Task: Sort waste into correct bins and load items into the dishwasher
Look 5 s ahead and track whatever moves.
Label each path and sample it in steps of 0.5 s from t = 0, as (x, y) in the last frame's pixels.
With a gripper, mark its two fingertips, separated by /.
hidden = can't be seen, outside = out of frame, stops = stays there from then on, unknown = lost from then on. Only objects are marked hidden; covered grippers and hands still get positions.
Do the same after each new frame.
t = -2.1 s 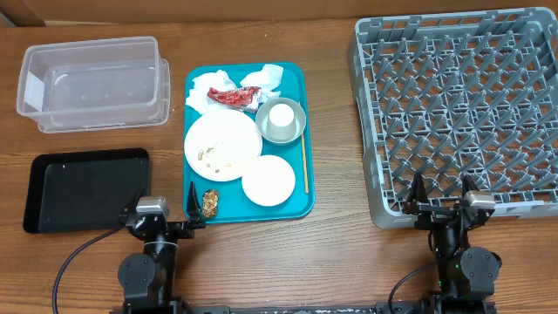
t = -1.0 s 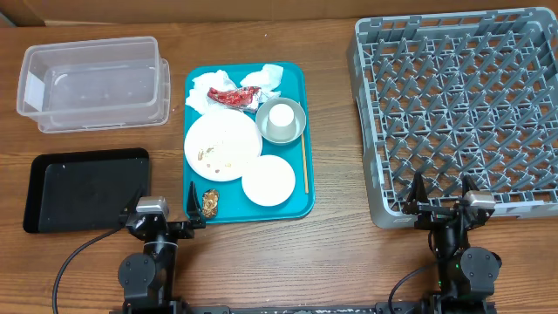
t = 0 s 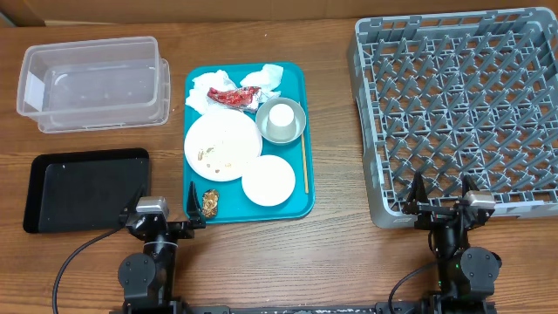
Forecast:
brown food piece: (210, 203) (210, 203) (210, 203) hidden (210, 203) (210, 203) (210, 203) (212, 204) (215, 205) (206, 196) (185, 172)
robot's left gripper: (145, 186)/(192, 183) (157, 184)/(200, 184) (201, 182)/(225, 196) (190, 197)/(225, 192) (176, 210)/(216, 192) (184, 207)/(227, 196) (190, 207)/(230, 197) (196, 208)/(235, 200) (208, 207)/(225, 203) (209, 207)/(219, 205) (185, 181)/(197, 176)

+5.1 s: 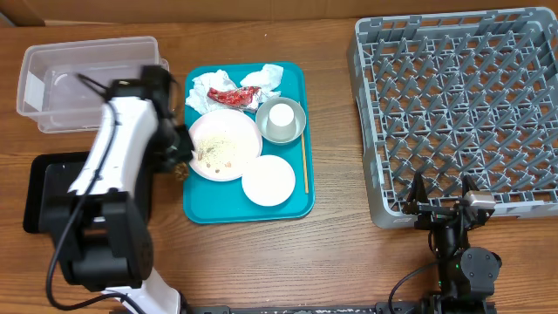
brown food piece: (181, 167) (159, 175) (159, 175) (159, 175) (159, 175) (159, 175) (159, 175) (159, 175) (159, 175) (159, 175) hidden
robot's left gripper: (171, 170)/(186, 164) (90, 184)/(102, 170) (106, 180)/(122, 157) (153, 162)/(175, 146) (160, 161)/(171, 157) (154, 177)/(176, 169) (155, 183)/(176, 175) (151, 182)/(173, 174) (150, 181)/(173, 173) (154, 181)/(172, 174) (156, 179)/(174, 172)

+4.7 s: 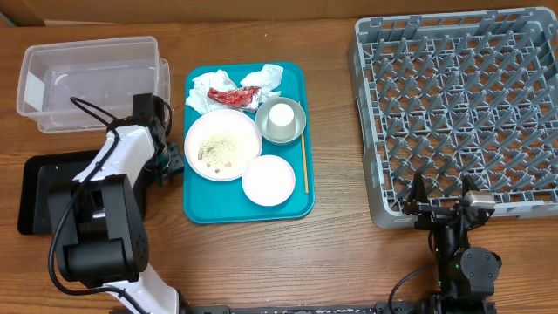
brown food piece: (159, 175) hidden hidden (148, 147) (103, 176) (107, 184) hidden hidden hidden hidden hidden
black tray: (82, 190) (82, 190) (82, 190) (82, 190) (82, 190) (82, 190) (82, 190) (90, 189) (92, 188) (94, 191) (99, 196)
robot's left gripper: (155, 179)/(173, 172) (158, 179)/(175, 172) (163, 186)/(171, 183) (141, 147)/(149, 143) (90, 178)/(112, 157) (119, 180)/(134, 167) (136, 190)/(136, 190) (148, 193)/(148, 193) (151, 199)/(151, 199) (132, 186)/(147, 175) (154, 183)/(161, 177)

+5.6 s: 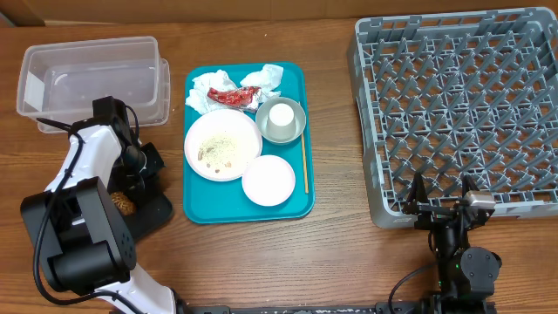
brown food piece: (121, 202) (121, 195) (120, 189) (119, 185) (118, 184) stops
black tray: (105, 202) (102, 196) (100, 189) (98, 186) (96, 185) (95, 184) stops
robot's left gripper: (156, 182)/(156, 182) (158, 176)/(158, 176) (159, 182)/(159, 182) (157, 182)/(157, 182) (156, 182)/(156, 182) (155, 176)/(155, 176) (155, 178)/(155, 178) (155, 179)/(155, 179) (151, 181)/(160, 181) (147, 182)/(168, 179) (137, 134)/(175, 127)

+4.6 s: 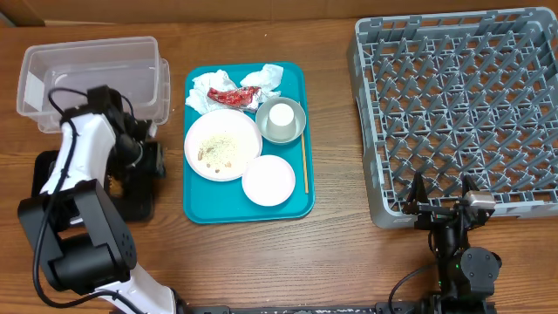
small white bowl: (269, 181) (269, 181) (269, 181) (269, 181) (269, 181) (269, 181) (271, 182) (279, 187) stops
robot's left gripper: (143, 175)/(165, 172) (153, 130)/(186, 120) (227, 133)/(252, 130) (233, 143)/(256, 143) (234, 144)/(234, 144) (237, 158)/(238, 158) (249, 164)/(249, 164) (259, 163)/(259, 163) (251, 153)/(264, 155) (250, 163)/(260, 165) (251, 164)/(258, 165)

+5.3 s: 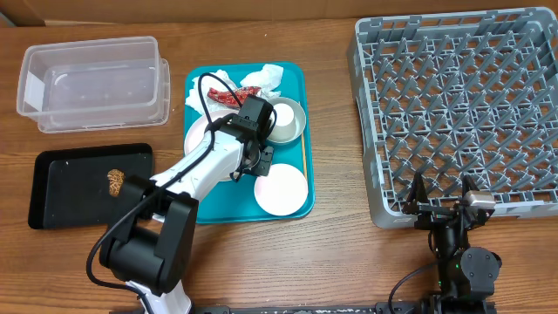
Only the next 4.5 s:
large white plate: (223, 145) (221, 150) (219, 148) (214, 138) (180, 142) (135, 149) (106, 153) (103, 153) (100, 153) (93, 149)
leftover rice: hidden hidden (215, 156) hidden hidden hidden (107, 160) (105, 172) (104, 184) (102, 190)
robot's left gripper: (251, 164)/(258, 166) (255, 164)/(256, 164) (251, 154)/(252, 154) (248, 139)/(248, 139) (235, 133)/(235, 133) (178, 118)/(178, 118) (125, 125)/(125, 125) (119, 133)/(119, 133) (99, 130)/(99, 130) (78, 124)/(78, 123)

